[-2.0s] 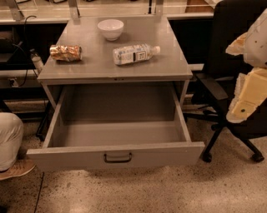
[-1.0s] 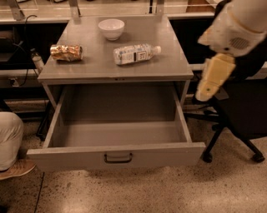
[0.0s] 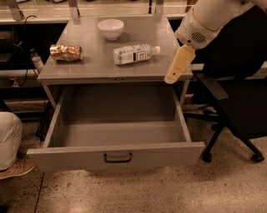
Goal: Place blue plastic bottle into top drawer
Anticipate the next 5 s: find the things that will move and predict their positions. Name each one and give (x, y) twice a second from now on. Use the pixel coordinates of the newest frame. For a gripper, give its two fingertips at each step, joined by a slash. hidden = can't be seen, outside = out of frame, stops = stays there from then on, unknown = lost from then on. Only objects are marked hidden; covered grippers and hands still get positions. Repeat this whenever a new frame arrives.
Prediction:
clear plastic bottle with blue and white label: (136, 55) (136, 55) (136, 55) (136, 55) (136, 55) (136, 55) (136, 55) (136, 56) (136, 56) (140, 56) (148, 56)
robot gripper: (169, 81)/(170, 70) (159, 73)/(159, 62) (148, 65)/(148, 54) (138, 62)/(138, 50) (131, 64)/(132, 51) (129, 66)/(130, 53) (128, 67)/(129, 54) (127, 64)/(126, 54) (126, 63)/(126, 54) (128, 62)/(128, 54) (136, 61)/(137, 54)

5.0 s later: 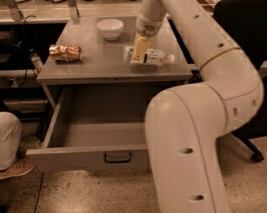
clear plastic bottle with blue and white label: (148, 56) (166, 61) (170, 68) (166, 75) (154, 94) (140, 104) (131, 109) (131, 113) (133, 125) (135, 129) (137, 130)
robot gripper: (136, 61)/(137, 54) (152, 65)/(153, 57) (156, 72)/(157, 64) (152, 80)/(154, 71) (141, 97)/(144, 89) (127, 107)/(130, 99) (119, 110)/(122, 103) (119, 113)/(122, 106) (120, 124)/(123, 118) (121, 128)/(124, 121) (122, 130)/(126, 123)

